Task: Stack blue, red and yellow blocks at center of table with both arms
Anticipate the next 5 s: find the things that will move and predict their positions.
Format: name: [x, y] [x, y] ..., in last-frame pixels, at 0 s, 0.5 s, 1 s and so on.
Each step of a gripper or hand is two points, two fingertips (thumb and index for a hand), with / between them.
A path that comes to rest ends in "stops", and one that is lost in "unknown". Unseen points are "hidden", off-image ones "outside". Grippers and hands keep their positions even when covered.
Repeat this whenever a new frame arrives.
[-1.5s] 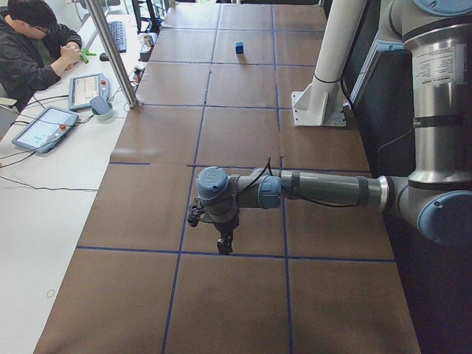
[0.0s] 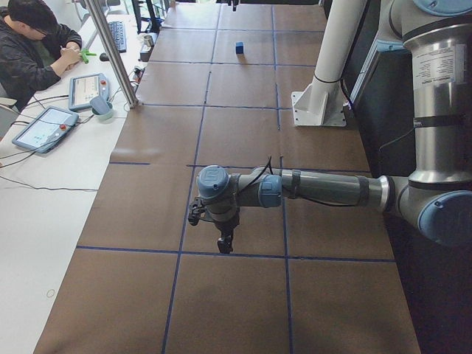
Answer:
blue block: [240, 48] [240, 48] [240, 48] [240, 48] [237, 52] [234, 57] [231, 61] [229, 83] [230, 94] [231, 101] [232, 105]
robot's right gripper: [234, 13]/[230, 8] [236, 32]/[231, 26] [237, 43]/[233, 37] [240, 49]/[237, 42] [242, 53]/[239, 47] [240, 53]/[238, 48] [233, 64]/[232, 60] [232, 91]/[233, 85] [233, 108]/[234, 102] [233, 111]/[234, 105] [231, 108]/[232, 98]

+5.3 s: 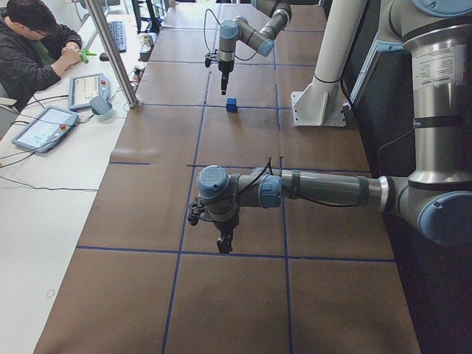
robot's left gripper: [230, 249]/[236, 225] [227, 247]/[233, 223] [212, 233]/[220, 210] [198, 219]/[209, 197] [203, 196]/[213, 177] [216, 184]/[218, 166] [222, 182]/[223, 165] [225, 190]/[234, 174] [222, 195]/[235, 181] [219, 201]/[232, 186] [220, 206]/[232, 191]
robot's right gripper: [224, 95]/[225, 85] [212, 58]/[211, 51] [219, 20]/[214, 14] [240, 3]/outside [244, 3]/outside stops

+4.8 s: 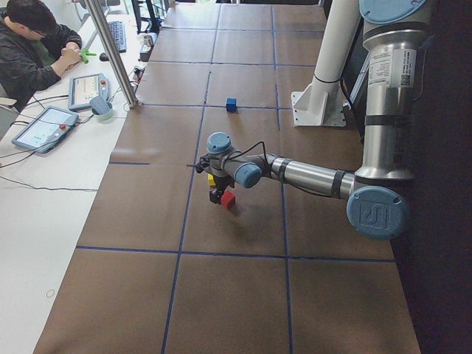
red block: [227, 199] [227, 199] [227, 198] [228, 195] [228, 192] [226, 174] [223, 143] [227, 111] [229, 97] stops
hand on the right: [68, 47]/[74, 50] [68, 47]/[74, 50] [68, 47]/[74, 50] [68, 47]/[74, 50] [68, 47]/[74, 50] [68, 47]/[74, 50] [67, 47]/[74, 50] [64, 48]/[70, 51] [41, 39]/[39, 42] [37, 25]/[35, 22] [32, 11]/[30, 3]
robot's left gripper: [220, 203]/[232, 188] [220, 207]/[232, 192] [218, 208]/[230, 193] [219, 207]/[230, 192] [224, 203]/[231, 193] [225, 182]/[230, 172] [219, 149]/[224, 140] [224, 114]/[227, 107] [229, 101]/[231, 95] stops

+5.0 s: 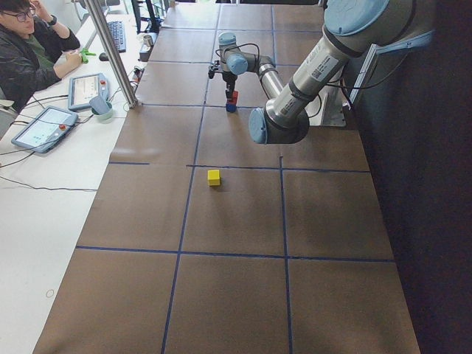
yellow block: [214, 178] [214, 178] [214, 178] [214, 178] [214, 178] [214, 178] [214, 178] [214, 178] [214, 178] [214, 176] [212, 161]
hand on the right: [32, 11]/[30, 3] [32, 14]/[28, 8] [31, 18]/[27, 12] [31, 23]/[27, 20] [33, 31]/[29, 30] [33, 34]/[29, 35] stops
robot's left gripper: [231, 103]/[233, 96] [231, 103]/[233, 97] [230, 102]/[232, 92] [220, 101]/[223, 89] [215, 133]/[219, 119] [215, 174]/[219, 158] [215, 183]/[218, 167] [212, 184]/[215, 169] [217, 185]/[219, 170] [219, 185]/[221, 171] [217, 180]/[219, 169]

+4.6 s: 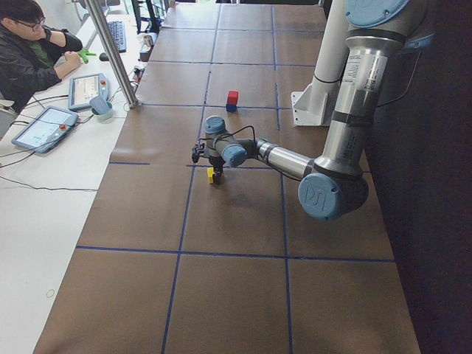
yellow block: [214, 176] [212, 156] [210, 136] [207, 116] [220, 96] [228, 87] [229, 88] stops
robot's left gripper: [219, 185]/[221, 171] [217, 179]/[219, 168] [212, 159]/[214, 150] [211, 124]/[213, 116] [225, 98]/[229, 91] [232, 95]/[236, 89] [233, 97]/[237, 90] [233, 97]/[237, 90] [233, 97]/[237, 88] [230, 90]/[236, 79] [218, 102]/[224, 90]

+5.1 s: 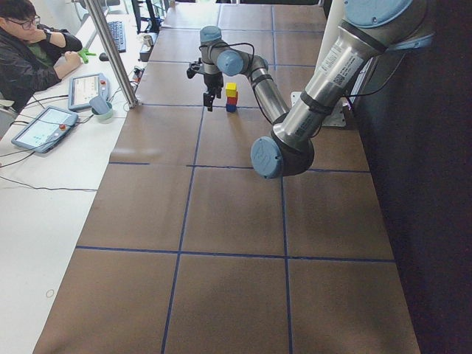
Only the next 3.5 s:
robot's left gripper: [209, 114]/[218, 102] [190, 180]/[202, 162] [207, 241]/[215, 216] [217, 251]/[223, 225] [217, 253]/[223, 227] stops

